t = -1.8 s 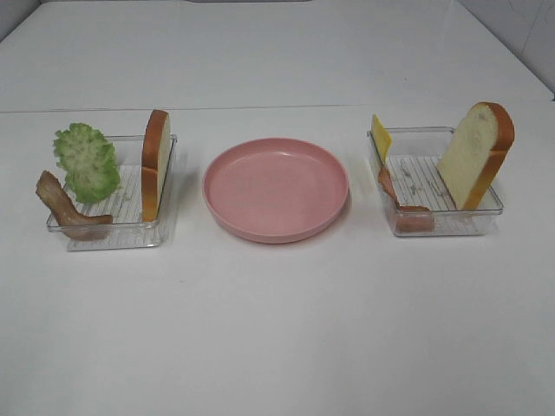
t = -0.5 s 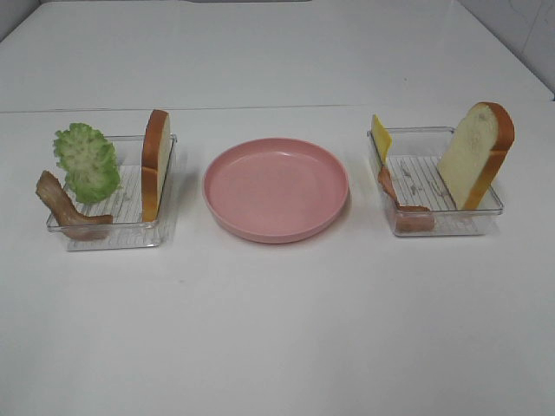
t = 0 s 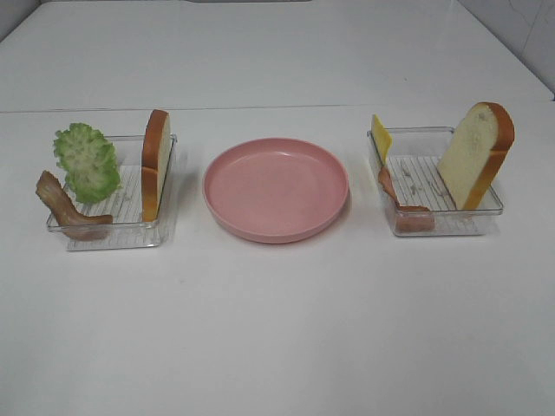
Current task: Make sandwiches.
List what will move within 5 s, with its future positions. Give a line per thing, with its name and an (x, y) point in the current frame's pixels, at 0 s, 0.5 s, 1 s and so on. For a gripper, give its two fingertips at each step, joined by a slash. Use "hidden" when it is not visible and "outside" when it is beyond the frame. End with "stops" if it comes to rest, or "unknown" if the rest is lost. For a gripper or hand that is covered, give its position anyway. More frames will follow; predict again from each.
white bread slice: (155, 165) (155, 165) (155, 165) (155, 165) (155, 165) (155, 165) (155, 165) (155, 165) (155, 165) (153, 165) (160, 140)
left gripper: outside outside outside outside (0, 52)/(38, 52) (87, 66)/(148, 68) (118, 127)/(176, 130) (130, 138)/(182, 140) (142, 148)/(188, 149) (142, 143)/(175, 146) (147, 112)/(172, 118)

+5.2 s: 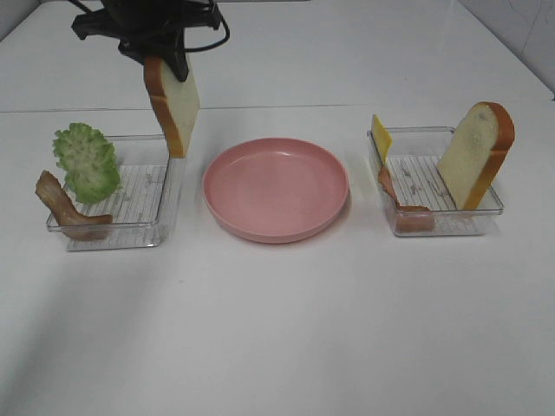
white bread slice: (173, 103) (229, 103) (273, 146) (292, 167) (292, 173) (289, 181) (277, 183) (269, 181) (270, 185) (270, 189) (269, 194)
left gripper: (156, 73)/(183, 81) (204, 73)/(234, 78) (247, 123)/(276, 123) (266, 146)/(294, 144) (265, 150)/(298, 145) (255, 163)/(295, 161) (240, 167)/(280, 171) (228, 162)/(277, 166) (220, 147)/(279, 154) (206, 106)/(268, 120) (193, 66)/(257, 85)

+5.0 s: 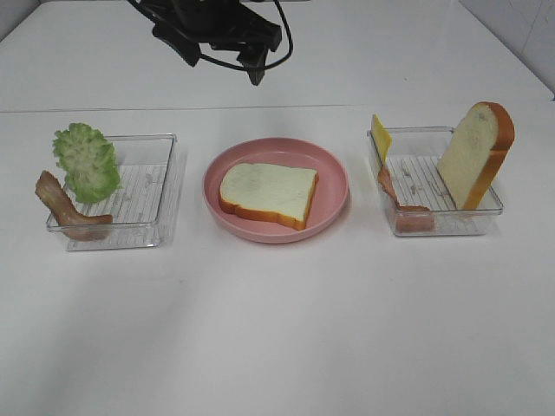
green lettuce leaf: (88, 162) (88, 162) (88, 162) (88, 162) (88, 162) (88, 162) (90, 158) (96, 145) (152, 87) (265, 90) (282, 144)
left gripper: (193, 66)/(257, 85) (115, 47)/(182, 50) (26, 70)/(99, 68) (12, 116)/(79, 113) (34, 153)/(84, 150) (51, 161)/(82, 159) (62, 155)/(76, 154) (72, 141)/(79, 139) (144, 86)/(151, 81) (255, 87)/(263, 83) (273, 138)/(281, 134)

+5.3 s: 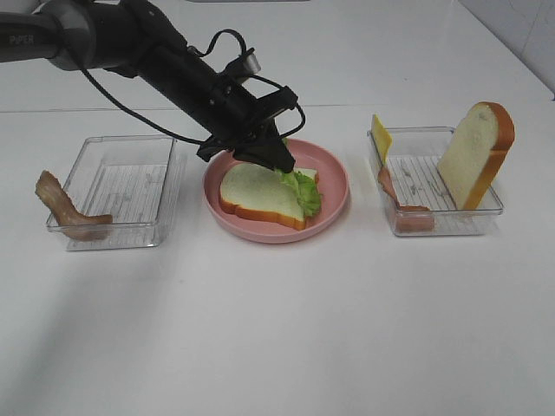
green lettuce leaf: (294, 180) (283, 178) (276, 181) stops
left gripper: (284, 172)/(292, 167) (259, 175)/(266, 172) (225, 172)/(261, 171) (174, 141)/(219, 143) (92, 100)/(140, 99) (29, 134)/(57, 132) (0, 158)/(30, 155) (8, 183)/(49, 178) (21, 201)/(60, 196) (38, 201)/(54, 198) (46, 196)/(54, 194)

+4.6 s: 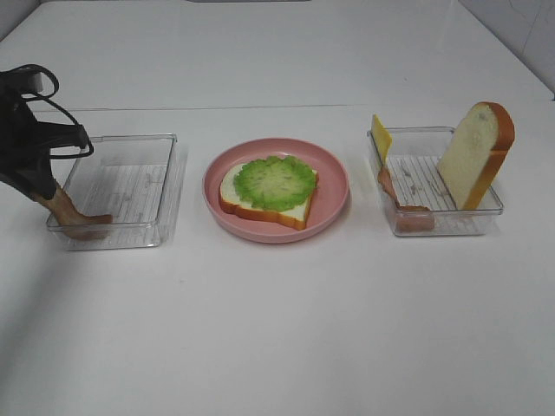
brown bacon strip: (68, 211) (71, 211) (128, 146) (191, 83) (289, 116) (307, 150) (290, 167) (278, 173) (273, 177) (267, 181) (265, 183)
left gripper: (42, 200)/(52, 198) (47, 195)/(54, 194) (108, 131)/(116, 127) (177, 68)/(184, 63) (279, 100)/(287, 95) (294, 135)/(302, 130) (267, 154)/(275, 150) (226, 139)/(246, 136) (180, 106)/(221, 106) (133, 73)/(195, 75) (60, 18)/(130, 22)

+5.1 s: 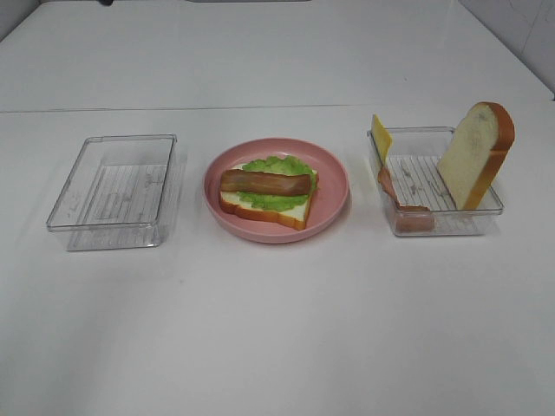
left gripper: (36, 0)/(107, 5) (2, 159)/(9, 147) outside outside outside outside outside outside outside outside outside
right gripper: outside outside outside outside outside outside (520, 115)/(541, 112) (429, 122)/(488, 118) (383, 145)/(436, 144) (367, 171)/(418, 173) (366, 179)/(415, 178)

